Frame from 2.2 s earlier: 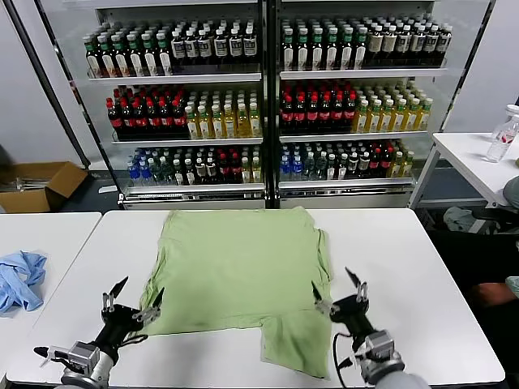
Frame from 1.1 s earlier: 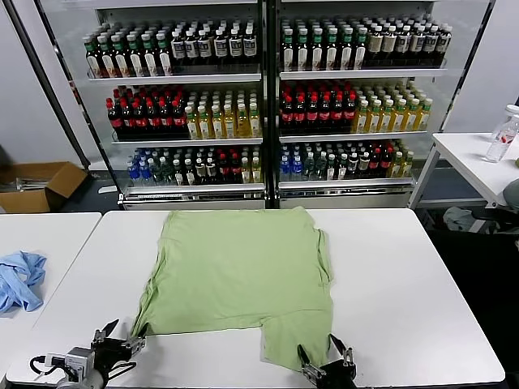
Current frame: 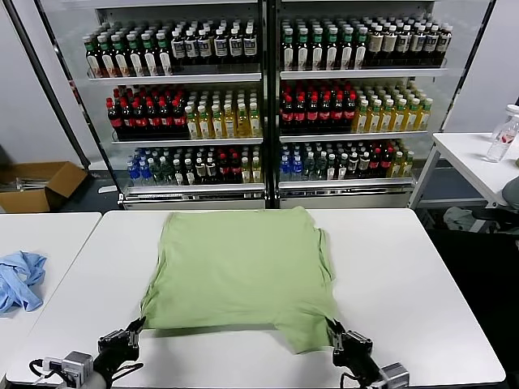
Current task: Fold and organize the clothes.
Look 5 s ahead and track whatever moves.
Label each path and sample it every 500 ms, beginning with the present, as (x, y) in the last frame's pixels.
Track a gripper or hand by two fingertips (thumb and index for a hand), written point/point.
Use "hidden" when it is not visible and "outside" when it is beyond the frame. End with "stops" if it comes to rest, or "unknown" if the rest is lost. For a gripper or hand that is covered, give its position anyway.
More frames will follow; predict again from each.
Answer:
light green shirt: (245, 273) (246, 290) (246, 271) (246, 266) (246, 265) (246, 264) (246, 264) (245, 266) (248, 275) (247, 284) (246, 294)
left gripper: (142, 318)/(146, 318) (134, 342)/(138, 343) (132, 303)/(135, 305) (149, 274)/(152, 277) (144, 269)/(157, 271) (135, 272)/(158, 276) (133, 289)/(158, 293) (144, 294)/(152, 295) (148, 304)/(151, 305) (136, 291)/(151, 295) (125, 278)/(152, 284)
right gripper: (327, 318)/(332, 319) (339, 337)/(344, 335) (333, 306)/(338, 304) (329, 278)/(333, 276) (325, 276)/(337, 272) (320, 283)/(341, 277) (316, 298)/(341, 292) (322, 299)/(333, 299) (332, 305)/(337, 306) (330, 288)/(346, 286) (327, 272)/(354, 266)
human hand: outside outside outside outside outside outside outside outside (508, 277)/(506, 287) (501, 278)/(498, 287) (493, 278)/(490, 286)

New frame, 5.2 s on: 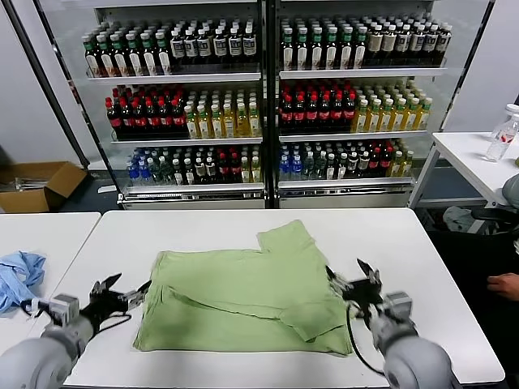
light green shirt: (246, 297) (246, 297) (246, 297) (244, 297) (242, 298) (242, 299) (241, 301) (240, 306) (239, 312) stops
left gripper: (121, 273)/(152, 280) (134, 253)/(164, 259) (143, 248)/(170, 253) (148, 248)/(168, 252) (151, 250)/(164, 253) (150, 254)/(158, 256) (149, 260)/(153, 261) (145, 271)/(154, 274) (141, 283)/(155, 287) (139, 294)/(155, 294) (140, 303)/(153, 300)
right gripper: (326, 266)/(358, 259) (301, 229)/(329, 223) (288, 225)/(303, 221) (283, 227)/(291, 223) (285, 228)/(290, 225) (298, 228)/(301, 227) (308, 233)/(313, 232) (313, 253)/(323, 251) (318, 273)/(332, 269) (314, 279)/(341, 272) (313, 283)/(349, 274)

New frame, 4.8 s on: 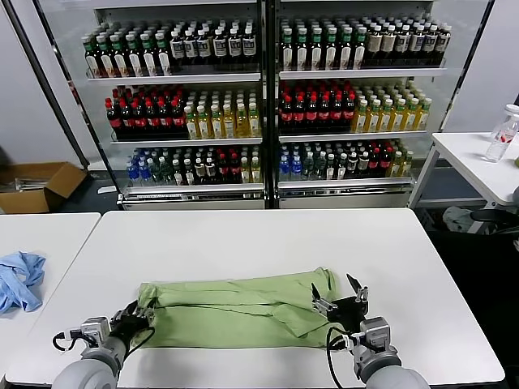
light green shirt: (239, 312) (231, 312) (170, 306) (177, 305) (196, 306) (206, 306) (206, 306) (206, 306) (206, 306) (161, 298) (116, 285)
left gripper: (137, 301)/(156, 298) (136, 300)/(142, 298) (75, 279)/(81, 277) (125, 274)/(133, 272) (194, 271)/(204, 271) (217, 273)/(231, 274) (187, 282)/(206, 282) (158, 292)/(182, 290) (160, 296)/(174, 293) (117, 279)/(125, 277) (97, 253)/(105, 251)
right gripper: (312, 283)/(347, 274) (316, 280)/(351, 271) (318, 275)/(353, 266) (319, 274)/(355, 264) (321, 273)/(357, 263) (322, 272)/(357, 261) (322, 269)/(357, 259) (321, 266)/(357, 256) (320, 265)/(356, 255) (320, 261)/(356, 252) (324, 257)/(359, 248)

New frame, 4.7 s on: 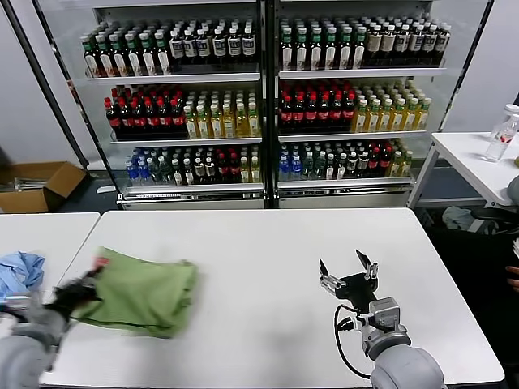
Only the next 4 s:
light green shirt: (138, 294) (127, 285) (194, 292) (220, 291) (227, 293) (230, 294) (232, 293) (256, 288) (272, 287)
left gripper: (95, 270)/(102, 268) (121, 254)/(129, 251) (220, 268)/(229, 266) (237, 253)/(250, 254) (187, 247)/(214, 252) (153, 245)/(190, 252) (148, 244)/(186, 252) (154, 234)/(191, 246) (157, 228)/(194, 241)
right gripper: (320, 259)/(356, 250) (325, 258)/(361, 248) (328, 261)/(364, 251) (324, 264)/(360, 254) (293, 282)/(325, 271) (271, 293)/(296, 285) (274, 288)/(285, 288) (301, 279)/(308, 279) (322, 262)/(342, 257)
human hand: (507, 268)/(508, 282) (505, 269)/(507, 283) (505, 270)/(507, 283) (506, 269)/(507, 283) outside outside outside outside (506, 297)/(515, 305)

